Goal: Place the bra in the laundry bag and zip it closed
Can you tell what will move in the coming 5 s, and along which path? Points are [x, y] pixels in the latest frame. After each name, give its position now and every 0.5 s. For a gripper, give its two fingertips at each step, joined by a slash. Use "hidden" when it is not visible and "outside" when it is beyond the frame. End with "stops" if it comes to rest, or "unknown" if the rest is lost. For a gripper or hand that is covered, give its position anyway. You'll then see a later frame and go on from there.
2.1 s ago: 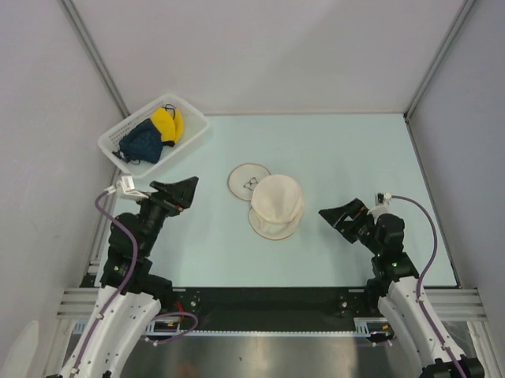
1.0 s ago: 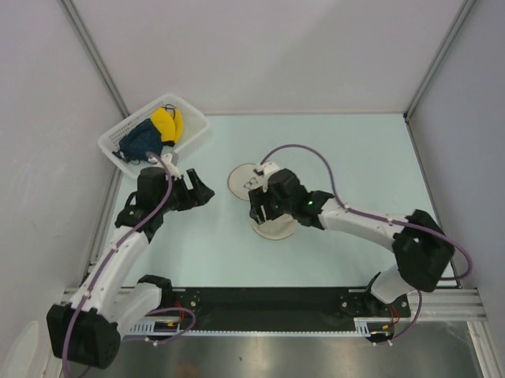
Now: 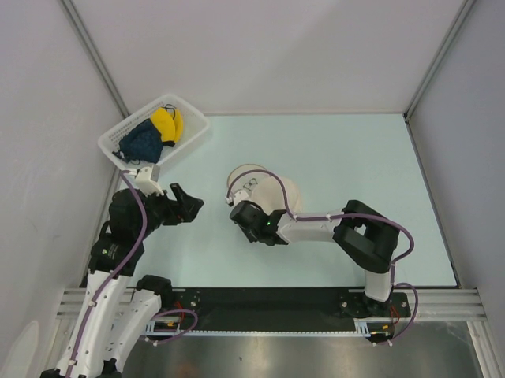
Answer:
beige mesh laundry bag: [268, 201] [225, 225] [259, 238] [263, 246] [266, 249] [268, 250] [270, 250] [270, 250] [274, 240] [277, 222] [274, 214]
robot's left gripper: [181, 203]/[202, 201] [181, 204]/[202, 202] [197, 212]/[214, 210] [226, 230]/[242, 230] [233, 232]/[253, 235] [248, 242]/[264, 246] [252, 237]/[270, 241] [256, 236]/[274, 240] [265, 234]/[265, 234] [264, 197]/[264, 197] [258, 191]/[265, 195]
robot's right gripper: [252, 230]/[252, 230] [239, 197]/[239, 197] [287, 223]/[287, 223] [287, 220]/[287, 220] [294, 225]/[294, 225] [295, 232]/[305, 230] [296, 239]/[306, 238] [298, 240]/[307, 238] [302, 242]/[305, 241] [308, 215]/[308, 215] [308, 217]/[313, 217]

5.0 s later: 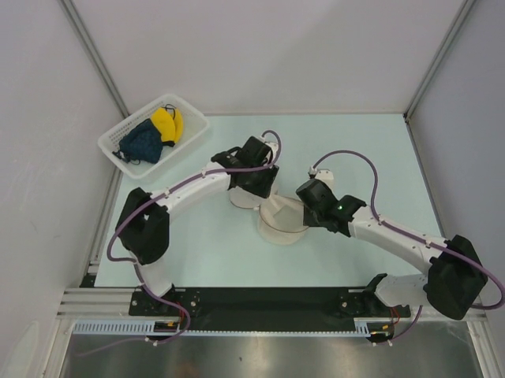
yellow bra: [166, 125] [166, 125] [166, 125] [166, 126] [162, 119] [158, 154] [179, 213] [205, 250] stops
navy blue bra: [140, 143] [140, 143] [140, 143] [140, 142] [145, 142] [151, 140] stops
robot's left gripper: [256, 189]/[268, 194] [173, 124]/[195, 118] [170, 118]/[187, 112] [173, 130]/[187, 125] [172, 118]/[172, 118] [160, 102]/[160, 102] [194, 215]/[194, 215] [193, 231]/[217, 230] [211, 225]/[225, 225] [212, 234]/[222, 235] [217, 234]/[217, 234]
robot's right gripper: [307, 217]/[314, 217] [300, 196]/[329, 195] [305, 199]/[333, 197] [302, 198]/[330, 197] [303, 196]/[330, 196] [293, 201]/[320, 199] [277, 213]/[303, 209] [260, 222]/[284, 218] [240, 238]/[251, 237] [230, 247]/[238, 246] [224, 250]/[231, 251]

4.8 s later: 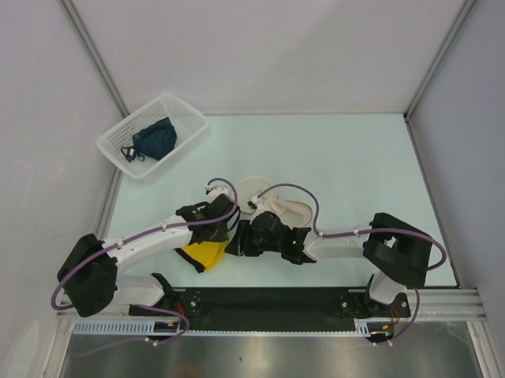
yellow bra: [205, 250] [207, 252] [206, 253] [205, 253] [204, 252] [212, 245] [236, 225] [261, 252] [270, 272] [267, 275] [253, 234]
robot's left gripper: [217, 234]/[220, 234] [217, 235]/[217, 235] [224, 242]/[224, 242] [214, 242]/[231, 242] [197, 224]/[218, 224] [187, 225]/[209, 224] [205, 209]/[224, 221] [243, 202]/[256, 222] [266, 240]/[269, 259] [276, 257]/[276, 257] [246, 209]/[246, 209]
robot's right gripper: [226, 250]/[233, 250] [226, 251]/[228, 251] [224, 250]/[224, 250] [224, 253]/[230, 254] [214, 256]/[234, 253] [218, 249]/[221, 249] [246, 216]/[246, 216] [276, 243]/[276, 243] [281, 259]/[281, 259] [278, 265]/[277, 263] [290, 243]/[303, 226]

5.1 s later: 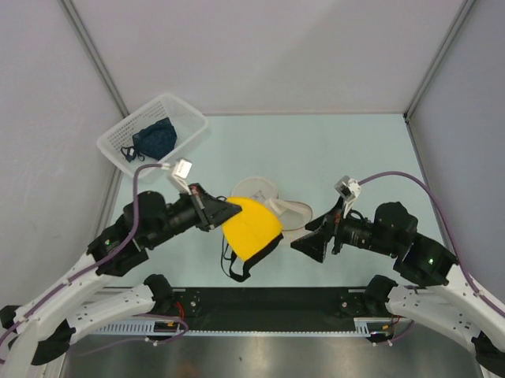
yellow bra: [251, 228] [236, 200] [234, 194] [236, 195] [240, 198] [243, 205] [247, 212] [270, 199] [285, 189] [284, 197] [288, 190]
robot's left gripper: [241, 206]/[241, 206] [219, 183]/[219, 183] [215, 178]/[215, 178] [217, 178]/[217, 178] [223, 182]/[223, 182] [228, 191]/[228, 191] [231, 195]/[231, 195] [221, 200]/[240, 194] [222, 219]/[239, 205] [231, 219]/[245, 204] [240, 208]/[244, 204]
robot's right gripper: [290, 242]/[303, 226] [244, 266]/[250, 250] [233, 235]/[241, 233] [226, 228]/[232, 230] [226, 220]/[230, 224] [229, 217]/[237, 218] [238, 220]/[243, 220] [279, 199]/[279, 199] [284, 201]/[284, 201] [288, 205]/[289, 205] [293, 196]/[293, 196]

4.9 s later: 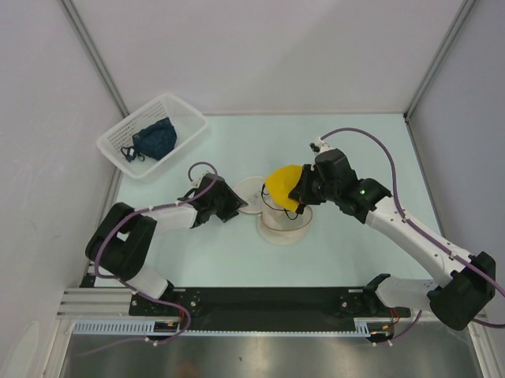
yellow bra: [287, 188] [289, 195] [286, 215] [282, 223] [283, 221] [278, 220] stops
robot's left gripper: [238, 211]/[246, 204] [243, 188]/[243, 188] [250, 185]/[250, 185] [259, 191]/[259, 191] [260, 195]/[260, 195] [261, 203]/[261, 203] [257, 202]/[257, 202] [257, 203]/[257, 203] [257, 204]/[257, 204] [236, 203]/[247, 202] [257, 200]/[261, 200]
robot's right gripper: [292, 195]/[292, 195] [295, 202]/[295, 202] [294, 228]/[294, 228] [282, 232]/[282, 232] [282, 228]/[282, 228] [275, 226]/[277, 227] [272, 226]/[291, 236] [300, 226]/[312, 231] [298, 226]/[308, 229] [300, 227]/[300, 227] [299, 223]/[299, 223]

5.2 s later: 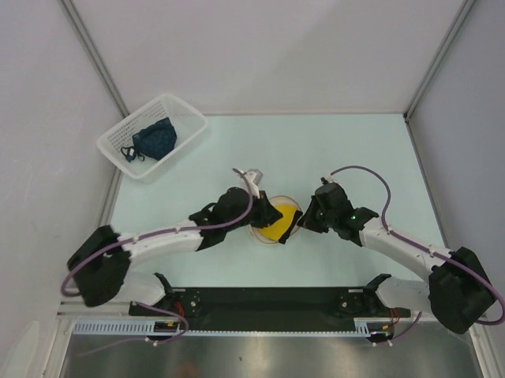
beige mesh laundry bag: [266, 218] [270, 222] [271, 224] [273, 225] [275, 227] [278, 229] [279, 230] [280, 223] [283, 219] [285, 214] [287, 216]
yellow bra: [279, 223] [284, 224] [286, 225] [287, 227] [289, 230] [290, 232] [291, 234] [288, 235] [284, 225] hidden hidden
robot's left gripper: [280, 214]/[282, 214] [291, 228]/[292, 228] [259, 212]/[273, 214] [291, 230]/[294, 230] [275, 228]/[288, 232] [222, 248]/[240, 238] [230, 244]/[242, 232] [237, 206]/[237, 206] [255, 217]/[255, 217] [297, 218]/[297, 218] [297, 208]/[319, 229]
robot's right gripper: [299, 223]/[299, 223] [303, 215]/[303, 215] [308, 218]/[308, 218] [306, 217]/[306, 217] [309, 214]/[309, 214] [309, 214]/[309, 214] [309, 217]/[309, 217] [308, 218]/[308, 218] [291, 205]/[291, 205] [306, 194]/[308, 195] [334, 191]/[353, 204]

